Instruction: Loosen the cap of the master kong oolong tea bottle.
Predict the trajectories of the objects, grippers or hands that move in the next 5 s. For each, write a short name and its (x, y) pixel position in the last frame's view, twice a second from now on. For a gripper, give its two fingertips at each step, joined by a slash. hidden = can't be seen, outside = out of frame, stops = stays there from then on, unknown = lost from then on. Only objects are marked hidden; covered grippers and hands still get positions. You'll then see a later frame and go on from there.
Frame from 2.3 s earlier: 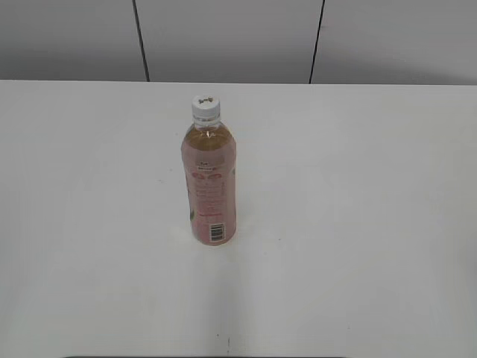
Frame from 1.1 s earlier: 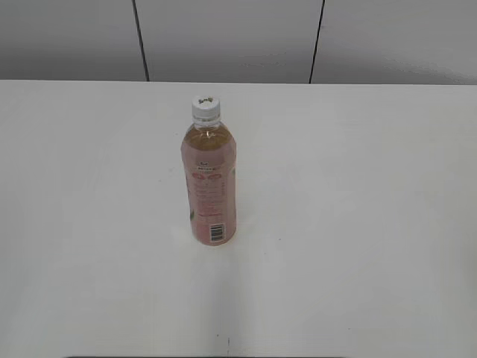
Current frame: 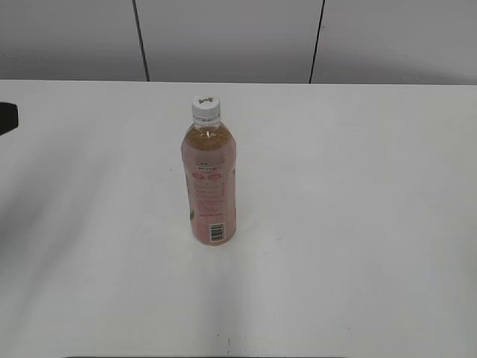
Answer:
white bottle cap: (206, 106) (206, 106) (206, 106) (206, 106) (206, 106) (206, 106) (206, 106) (206, 106) (204, 105) (204, 105) (214, 111)
robot's left gripper: outside/(0, 110) outside/(8, 108) outside/(10, 111) outside/(33, 100) (45, 140)/(88, 158) (135, 180)/(169, 204) (186, 201)/(214, 223) (198, 179)/(227, 197) (211, 149)/(241, 166) (215, 151)/(238, 165) (223, 157)/(245, 175)

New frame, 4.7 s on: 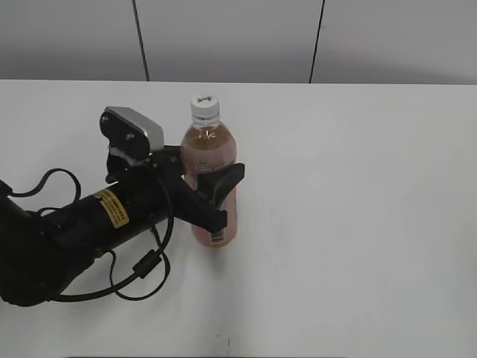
white bottle cap: (205, 105) (219, 114) (224, 112) (228, 113) (235, 121) (238, 126) (239, 134) stops
robot's left gripper: (218, 154)/(241, 168) (222, 158)/(243, 178) (225, 155)/(246, 178) (227, 157)/(246, 183) (226, 157)/(245, 185) (226, 165)/(243, 194) (225, 167)/(241, 197) stops
robot's right gripper: outside outside outside outside (349, 84)/(364, 88) (250, 97)/(272, 104) (226, 98)/(268, 127) (222, 108)/(256, 135) (226, 110)/(260, 135) (223, 118)/(253, 141) (226, 121)/(248, 137)

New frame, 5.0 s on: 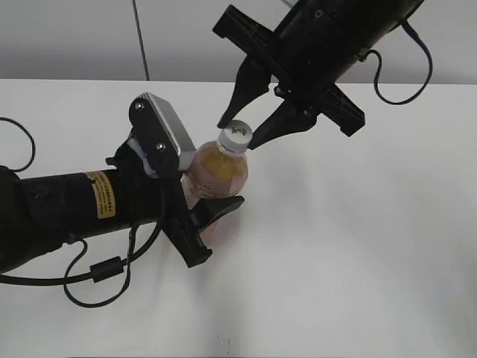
pink-labelled oolong tea bottle: (211, 186) (211, 187) (211, 187) (207, 183) (207, 180) (211, 177) (215, 174) (216, 173) (214, 174) (212, 176) (210, 177)
white bottle cap: (236, 135) (239, 139) (234, 135) (230, 126) (256, 138) (295, 162) (335, 187) (351, 198) (351, 201) stops
robot's left gripper: (223, 166)/(240, 195) (223, 166)/(240, 195) (224, 166)/(240, 196) (221, 163)/(238, 192) (223, 154)/(241, 182) (224, 136)/(246, 160) (224, 146)/(247, 166) (219, 142)/(242, 160) (219, 149)/(242, 167) (215, 157)/(240, 177) (190, 175)/(220, 198)
robot's right gripper: (226, 121)/(248, 137) (229, 129)/(249, 130) (235, 139)/(232, 119) (240, 133)/(222, 111) (248, 111)/(229, 89) (305, 86)/(304, 66) (334, 186)/(340, 175) (346, 208)/(356, 201) (340, 206)/(358, 195) (337, 206)/(363, 193) (341, 184)/(370, 172)

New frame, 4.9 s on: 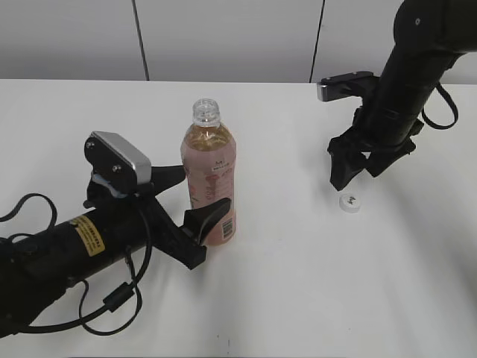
robot's left gripper: (196, 176)/(225, 200) (134, 179)/(169, 196) (12, 148)/(46, 140) outside/(24, 151) outside outside outside outside outside stops
robot's right gripper: (339, 188)/(368, 176) (355, 166)/(389, 156) (372, 171)/(410, 163) (447, 204)/outside outside outside outside stops

